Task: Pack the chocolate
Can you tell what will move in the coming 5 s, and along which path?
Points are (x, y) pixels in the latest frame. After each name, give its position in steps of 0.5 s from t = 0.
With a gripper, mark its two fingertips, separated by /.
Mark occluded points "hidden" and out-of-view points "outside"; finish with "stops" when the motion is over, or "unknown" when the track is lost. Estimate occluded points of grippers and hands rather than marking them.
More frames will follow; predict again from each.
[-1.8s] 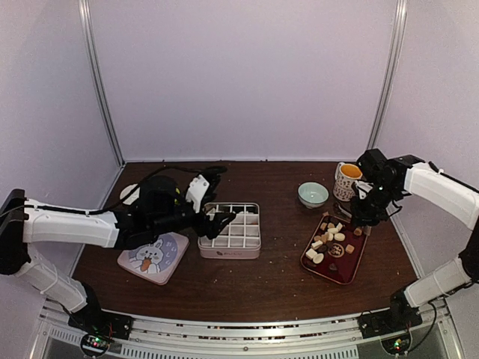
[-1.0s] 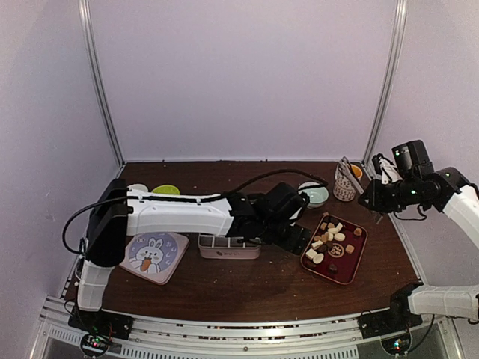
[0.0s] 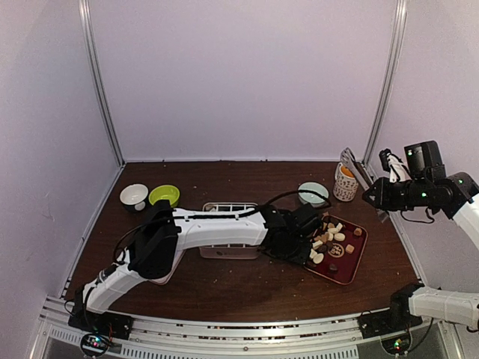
metal tongs: (364, 185) (363, 185) (358, 207) (354, 221) (349, 225) (344, 226) (343, 225) (348, 219) (338, 212) (311, 207) (283, 202)
dark red tray: (335, 249) (334, 250) (325, 257) (316, 263) stops
small brown chocolate: (326, 215) (326, 215) (326, 215) (326, 215) (326, 215) (326, 215) (326, 215) (331, 205) (317, 194) (286, 187) (254, 180)
round white chocolate: (329, 236) (329, 237) (320, 243) (311, 249) stops
caramel-coloured chocolate: (324, 239) (323, 239) (314, 245) (304, 252) stops
dark chocolate: (329, 245) (329, 245) (319, 251) (310, 257) stops
white chocolate block: (333, 230) (332, 231) (323, 237) (314, 243) stops
robot's left gripper: (293, 256)/(304, 259) (295, 259)/(302, 261) (287, 268)/(292, 270) (270, 268)/(281, 275) (250, 224)/(266, 232) (211, 189)/(229, 196) (187, 180)/(206, 186) (177, 180)/(197, 188) (177, 192)/(195, 200) (180, 189)/(198, 197) (187, 198)/(204, 202)
robot's right gripper: (363, 196)/(368, 197) (362, 195)/(367, 196) (356, 217)/(362, 218) (354, 231)/(360, 232) (348, 234)/(356, 236) (343, 233)/(351, 234) (342, 235)/(348, 235) (345, 228)/(351, 228) (343, 216)/(348, 216) (284, 224)/(290, 223) (272, 217)/(278, 216)

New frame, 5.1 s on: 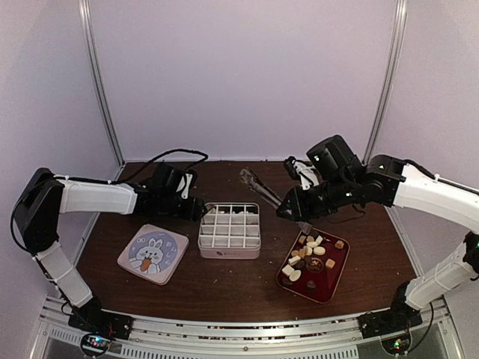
metal tongs: (275, 200) (288, 201) (297, 200) (299, 199) (302, 209) (308, 217) (310, 220) (306, 225) (297, 242) (287, 253) (282, 253)
pink tin with white dividers: (230, 230) (230, 230) (227, 232) (221, 234) (223, 231) (223, 227) (222, 237) (230, 250) stops
small brown chocolate: (245, 178) (259, 176) (268, 174) (270, 173) (272, 183) (276, 191) (276, 193) (268, 200) (259, 221) (248, 234) (242, 234)
robot's left gripper: (188, 208)/(205, 211) (192, 217)/(208, 219) (197, 221)/(204, 222) (197, 221)/(197, 221) (200, 205)/(200, 205) (207, 199)/(207, 199) (211, 206)/(211, 206) (222, 222)/(222, 222) (221, 214)/(225, 218) (210, 197)/(218, 204) (184, 180)/(195, 187)
robot's right gripper: (278, 212)/(284, 212) (292, 214)/(296, 213) (301, 211)/(306, 211) (302, 211)/(306, 211) (307, 225)/(311, 224) (315, 231)/(318, 229) (318, 234)/(321, 233) (315, 243)/(318, 241) (308, 260)/(310, 258) (295, 270)/(298, 268) (287, 266)/(290, 264)

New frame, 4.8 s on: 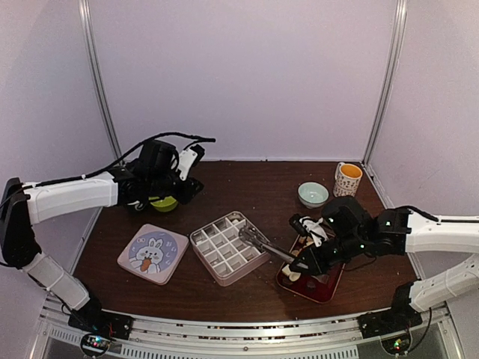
metal tongs: (283, 254) (279, 251) (277, 248) (299, 237) (333, 259) (341, 267) (336, 268) (334, 269) (332, 270) (332, 260) (321, 244)
round white chocolate: hidden hidden hidden hidden (308, 251) (308, 251) (308, 251) (308, 251) (308, 251) (304, 242) (288, 223)
robot's left gripper: (192, 181)/(201, 187) (170, 181)/(185, 189) (167, 187)/(182, 194) (169, 181)/(185, 188) (171, 186)/(189, 195) (174, 185)/(191, 195) (170, 183)/(194, 196) (168, 184)/(193, 198) stops
robot's right gripper: (290, 269)/(293, 267) (286, 266)/(291, 263) (284, 264)/(290, 260) (303, 252)/(309, 250) (339, 273)/(346, 272) (341, 280)/(349, 280) (336, 279)/(343, 279) (335, 281)/(343, 281) (332, 282)/(338, 282) (335, 270)/(341, 270) (325, 255)/(330, 255)

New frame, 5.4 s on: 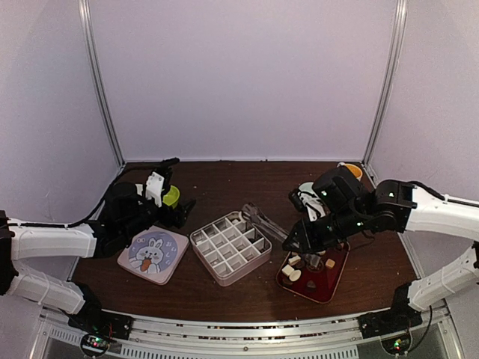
metal tongs: (281, 235) (268, 243) (264, 243) (276, 242) (317, 256) (337, 265) (340, 272) (341, 276) (337, 275) (336, 263) (314, 245)
round white chocolate: (245, 215) (235, 225) (231, 227) hidden hidden hidden hidden hidden hidden hidden hidden
dark chocolate: hidden hidden hidden hidden (308, 259) (308, 259) (308, 259) (308, 259) (306, 257) (304, 246) (281, 226)
robot's right gripper: (284, 247)/(289, 247) (269, 256)/(274, 255) (264, 255)/(272, 254) (277, 249)/(285, 248) (325, 269)/(333, 267) (341, 274)/(350, 274) (341, 284)/(350, 283) (345, 287)/(354, 285) (341, 287)/(349, 285) (340, 277)/(347, 275) (327, 257)/(333, 256)

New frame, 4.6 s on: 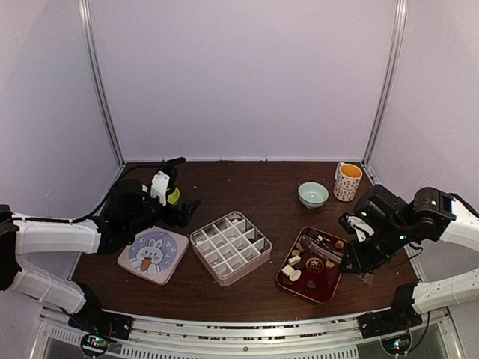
metal tongs: (336, 259) (305, 240) (268, 234) (256, 233) (252, 233) (252, 231) (274, 227) (324, 250) (339, 261) (338, 261) (334, 261)
dark chocolate: (304, 242) (273, 220) (237, 215) (226, 218) (224, 220) (222, 223) stops
robot's right gripper: (340, 269)/(346, 267) (312, 250)/(318, 249) (269, 245)/(275, 244) (252, 242)/(258, 241) (251, 243)/(258, 242) (252, 244)/(261, 242) (274, 233)/(283, 231) (329, 262)/(338, 259) (346, 279)/(355, 276) (343, 272)/(352, 270) (336, 271)/(345, 269)

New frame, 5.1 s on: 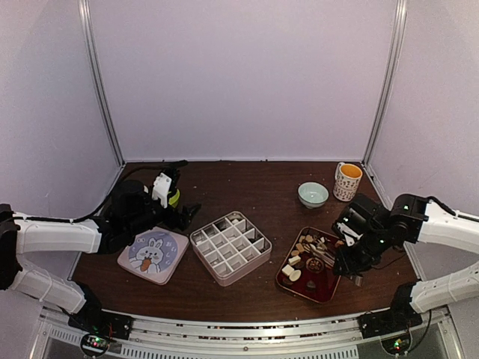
metal tongs: (332, 261) (332, 259) (298, 245) (263, 231) (242, 234) (237, 236) (237, 235) (240, 234) (282, 236) (329, 250) (342, 258)
white chocolate block: (308, 247) (306, 245) (269, 229) (231, 212) (210, 218) (206, 222) hidden hidden hidden hidden hidden
robot's right gripper: (334, 272)/(343, 270) (335, 270)/(343, 268) (324, 248)/(330, 247) (269, 237)/(275, 236) (242, 247)/(248, 246) (238, 249)/(245, 247) (239, 248)/(247, 246) (242, 248)/(250, 246) (276, 241)/(285, 239) (332, 262)/(341, 261) (345, 268)/(353, 268)

